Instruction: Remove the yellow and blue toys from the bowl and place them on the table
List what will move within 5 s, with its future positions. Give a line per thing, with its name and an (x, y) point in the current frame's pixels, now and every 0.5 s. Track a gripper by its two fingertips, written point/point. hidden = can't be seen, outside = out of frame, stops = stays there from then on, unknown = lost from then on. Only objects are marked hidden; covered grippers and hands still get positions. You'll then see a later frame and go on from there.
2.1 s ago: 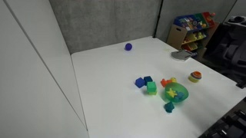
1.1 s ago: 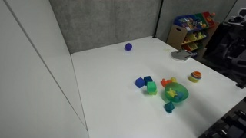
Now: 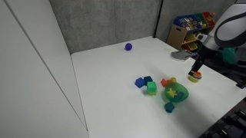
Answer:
green translucent bowl: (176, 92) (176, 92) (176, 92) (176, 92) (177, 92) (176, 91) (176, 91) (176, 86) (177, 81) (181, 76) (185, 76)
yellow star-shaped toy: (171, 93) (171, 93) (171, 93) (171, 93) (172, 93) (172, 92) (171, 90) (172, 85) (174, 81) (178, 75) (182, 75)
light blue toy: (178, 95) (178, 95) (178, 95) (178, 95) (179, 95) (178, 93) (176, 93) (178, 88) (180, 83) (183, 77) (188, 78)
gripper: (194, 68)/(191, 75) (186, 76)/(183, 83) (180, 83)/(177, 89) (175, 87)/(173, 93) (173, 90)/(172, 94) (172, 90)/(172, 91) (171, 88)/(171, 89) (172, 81)/(171, 82) (174, 79)/(174, 80) (176, 71)/(176, 71) (183, 76)/(183, 76)

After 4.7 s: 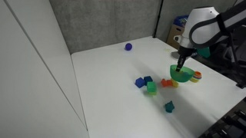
green translucent bowl: (182, 73) (187, 77) (193, 82) (189, 65) (186, 69) (193, 78) (199, 85) (198, 82) stops
yellow star-shaped toy: (179, 73) (183, 76) (188, 80) (186, 65) (184, 67) (191, 81) (201, 96) (205, 100) stops
light blue toy: (184, 75) (190, 79) (196, 82) (192, 65) (189, 69) (192, 80) (195, 87) (194, 86) stops
gripper: (178, 70)/(178, 71) (185, 79)/(185, 80) (188, 78)/(188, 79) (185, 63)/(185, 64) (183, 65)/(183, 65) (182, 70)/(181, 73) (185, 68)/(182, 74) (186, 66)/(182, 72) (186, 64)/(183, 70) (191, 57)/(187, 63) (201, 52)/(196, 58)

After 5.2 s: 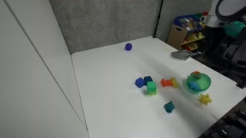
green translucent bowl: (199, 82) (201, 83) (203, 84) (205, 85) (205, 85) (205, 85) (205, 85) (205, 85) (206, 85) (204, 84) (201, 84)
light blue toy: (194, 85) (196, 86) (198, 86) (199, 87) (199, 87) (199, 87) (199, 87) (199, 87) (200, 86) (199, 86) (197, 84)
gripper: (206, 51)/(200, 57) (217, 58)/(208, 62) (216, 68)/(206, 70) (215, 69)/(205, 71) (217, 74)/(206, 75) (213, 80)/(203, 81) (208, 82)/(198, 83) (207, 84)/(197, 85) (203, 85)/(195, 85) (200, 85)/(196, 85) (195, 83)/(193, 83)

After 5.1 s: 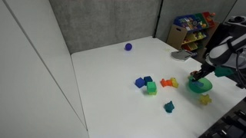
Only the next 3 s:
light blue toy: (197, 83) (194, 78) (186, 80) (189, 95) (190, 99) stops
gripper: (195, 81)/(193, 82) (192, 76)/(190, 76) (185, 78)/(183, 79) (187, 79)/(182, 82) (190, 70)/(184, 73) (201, 59)/(192, 62) (212, 52)/(201, 56)

